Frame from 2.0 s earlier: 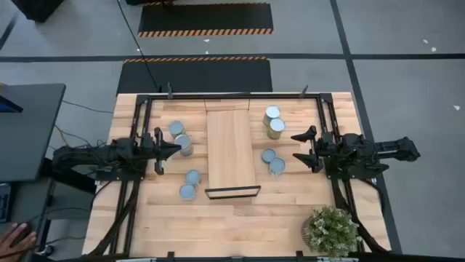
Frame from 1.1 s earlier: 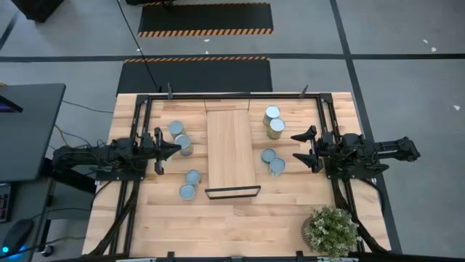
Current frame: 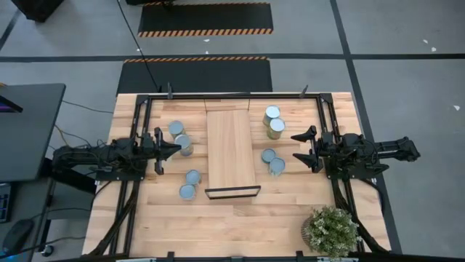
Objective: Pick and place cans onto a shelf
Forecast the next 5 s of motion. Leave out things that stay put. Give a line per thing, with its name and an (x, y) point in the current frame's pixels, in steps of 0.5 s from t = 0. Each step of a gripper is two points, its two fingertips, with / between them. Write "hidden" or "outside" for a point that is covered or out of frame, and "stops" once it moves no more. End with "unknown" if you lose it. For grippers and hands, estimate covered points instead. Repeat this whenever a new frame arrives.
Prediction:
robot's left gripper: (181, 146)/(181, 147) (180, 144)/(180, 146) (177, 147)/(177, 149) (176, 138)/(176, 143) (178, 132)/(180, 140) (182, 128)/(187, 138) (177, 129)/(185, 137) (171, 131)/(180, 141) (184, 134)/(185, 148) (191, 139)/(189, 153) (192, 142)/(191, 157)
robot's right gripper: (292, 153)/(291, 137) (292, 153)/(291, 137) (294, 150)/(292, 134) (304, 121)/(306, 112) (304, 120)/(305, 112) (304, 121)/(303, 113) (300, 132)/(300, 118) (283, 138)/(286, 121) (280, 139)/(283, 121) (278, 139)/(282, 122) (275, 140)/(279, 124)

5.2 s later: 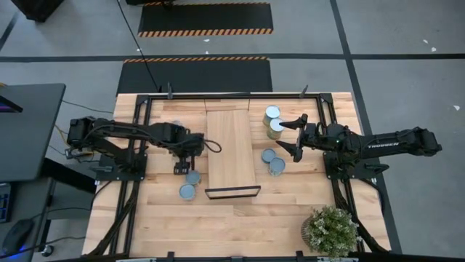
tall can with silver lid: hidden hidden hidden hidden (195, 140) (198, 134) (199, 132) (200, 130) stops
robot's left gripper: (189, 151)/(188, 165) (177, 152)/(177, 167) (168, 151)/(174, 164) (177, 143)/(184, 155) (187, 134)/(194, 146) (184, 124)/(191, 137) (184, 117)/(190, 128) (183, 118)/(191, 131) (189, 123)/(197, 138) (195, 124)/(203, 138) (197, 124)/(206, 136)

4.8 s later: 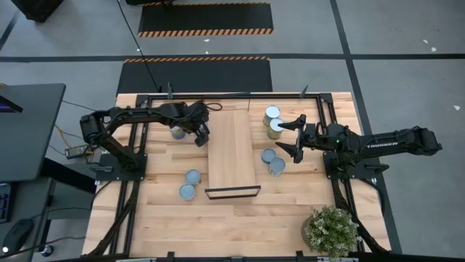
tall can with silver lid: (201, 129) (201, 127) (201, 116) (228, 118) (242, 121) stops
robot's left gripper: (197, 125)/(206, 138) (197, 125)/(205, 134) (200, 109)/(207, 121) (231, 110)/(235, 124) (242, 119)/(244, 132) (245, 119)/(245, 134) (244, 114)/(245, 130) (244, 113)/(244, 128) stops

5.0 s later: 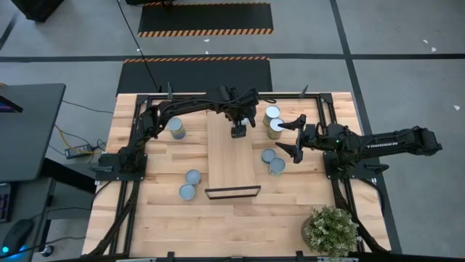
tall can with silver lid: (243, 121) (241, 123) (241, 125) (240, 127) (239, 128) (237, 128) (236, 128) hidden hidden hidden hidden
robot's left gripper: (240, 114)/(242, 129) (239, 116)/(240, 132) (240, 118)/(241, 133) (237, 119)/(238, 136) (240, 117)/(240, 135) (244, 116)/(245, 134) (243, 118)/(239, 137) (241, 120)/(236, 139) (241, 116)/(236, 134) (242, 107)/(237, 125) (245, 102)/(241, 120)

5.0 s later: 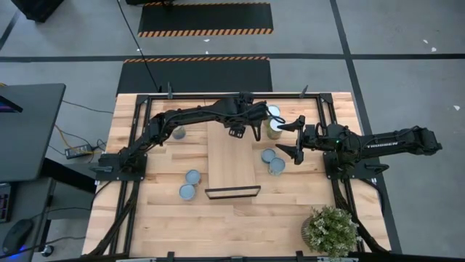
robot's left gripper: (245, 102)/(241, 120) (233, 107)/(232, 127) (216, 116)/(220, 135) (185, 126)/(194, 142) (163, 129)/(177, 140) (166, 128)/(179, 137) (172, 126)/(184, 135) (174, 129)/(184, 137) (179, 131)/(187, 140) (197, 124)/(204, 134) (211, 122)/(217, 133)

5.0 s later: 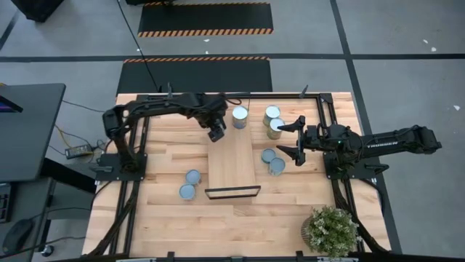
robot's left gripper: (211, 122)/(217, 133) (211, 120)/(217, 130) (214, 120)/(219, 132) (215, 119)/(220, 131) (214, 117)/(220, 132) (217, 110)/(221, 126) (214, 112)/(217, 128) (212, 111)/(215, 128) (209, 106)/(216, 122) (212, 117)/(219, 134) (221, 129)/(225, 148)
robot's right gripper: (276, 145)/(277, 128) (276, 145)/(277, 128) (276, 145)/(277, 128) (276, 146)/(277, 128) (276, 146)/(277, 128) (276, 146)/(277, 128) (276, 146)/(277, 128) (276, 146)/(277, 128) (275, 145)/(277, 128) (271, 141)/(276, 125) (262, 135)/(271, 121)

